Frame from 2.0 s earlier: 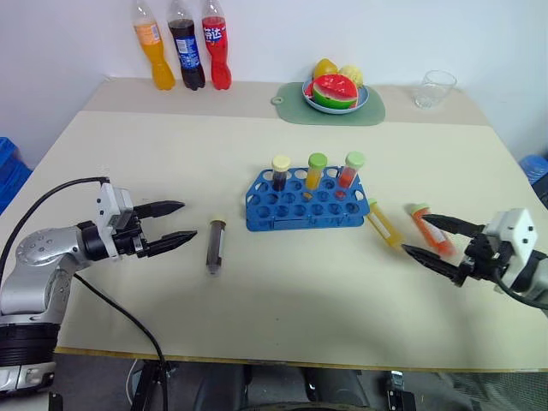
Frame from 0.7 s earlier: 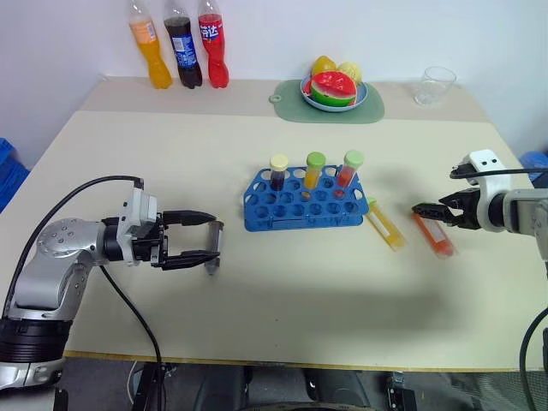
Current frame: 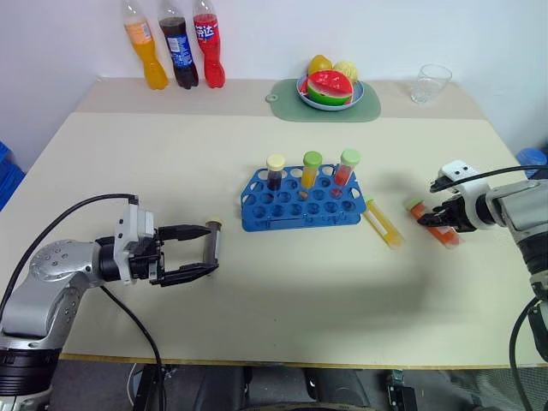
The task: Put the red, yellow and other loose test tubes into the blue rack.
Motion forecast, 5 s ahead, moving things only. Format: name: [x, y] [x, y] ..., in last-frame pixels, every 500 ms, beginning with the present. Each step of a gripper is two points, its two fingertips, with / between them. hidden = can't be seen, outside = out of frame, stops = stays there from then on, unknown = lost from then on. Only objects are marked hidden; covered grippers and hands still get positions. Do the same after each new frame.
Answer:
red test tube with green cap: [433, 223] [378, 193] [343, 183] [346, 182] [345, 183] [349, 194] [346, 193] [349, 193] [360, 197] [349, 193] [350, 190]
yellow test tube with green cap: [382, 223] [381, 223] [380, 223] [381, 223] hidden [378, 222] [375, 221] [384, 216] [394, 247] [308, 192] [301, 180]
left gripper: [211, 230]/[219, 265] [217, 223]/[224, 256] [217, 213]/[226, 246] [216, 214]/[225, 247] [216, 212]/[227, 245] [219, 211]/[229, 243] [223, 212]/[232, 245] [222, 218]/[231, 251] [221, 216]/[230, 249] [226, 211]/[235, 242] [222, 212]/[232, 244]
right gripper: [417, 221]/[432, 211] [363, 196]/[382, 180] [329, 180]/[350, 170] [333, 177]/[355, 170] [332, 180]/[356, 170] [345, 199]/[374, 172] [369, 211]/[393, 194] [365, 216]/[380, 204] [376, 249]/[388, 233] [292, 188]/[314, 176] [287, 176]/[308, 166]

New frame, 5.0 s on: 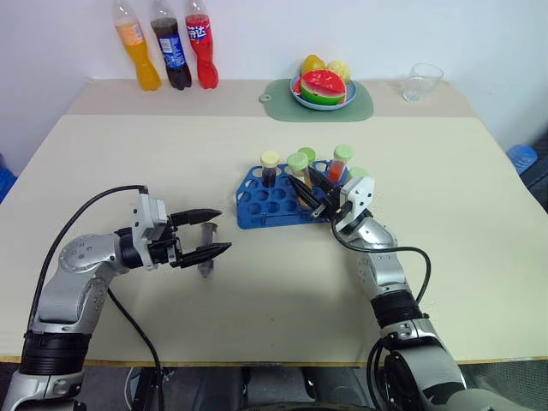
red test tube with green cap: [350, 190] [350, 190] [352, 191] [354, 191] [363, 194] stops
yellow test tube with green cap: [301, 180] [311, 196] [313, 197] [318, 195] [326, 197] stops
dark test tube with cream cap: [207, 247] [207, 248] [209, 247] [211, 246] [219, 243] [221, 223] [222, 193] [244, 186] [270, 175] [281, 183] [291, 193]
left gripper: [222, 212]/[232, 244] [218, 209]/[230, 240] [191, 176]/[215, 189] [219, 213]/[221, 220] [234, 215]/[221, 222] [232, 194]/[226, 199] [233, 160]/[239, 164] [244, 159]/[259, 175] [269, 147]/[281, 164] [283, 155]/[294, 173] [296, 169]/[306, 187]
right gripper: [287, 176]/[308, 166] [286, 188]/[313, 170] [307, 224]/[332, 187] [336, 241]/[355, 204] [339, 263]/[352, 222] [335, 262]/[348, 221] [330, 253]/[343, 213] [336, 262]/[354, 225] [341, 266]/[364, 231] [341, 266]/[366, 231] [337, 261]/[363, 227]

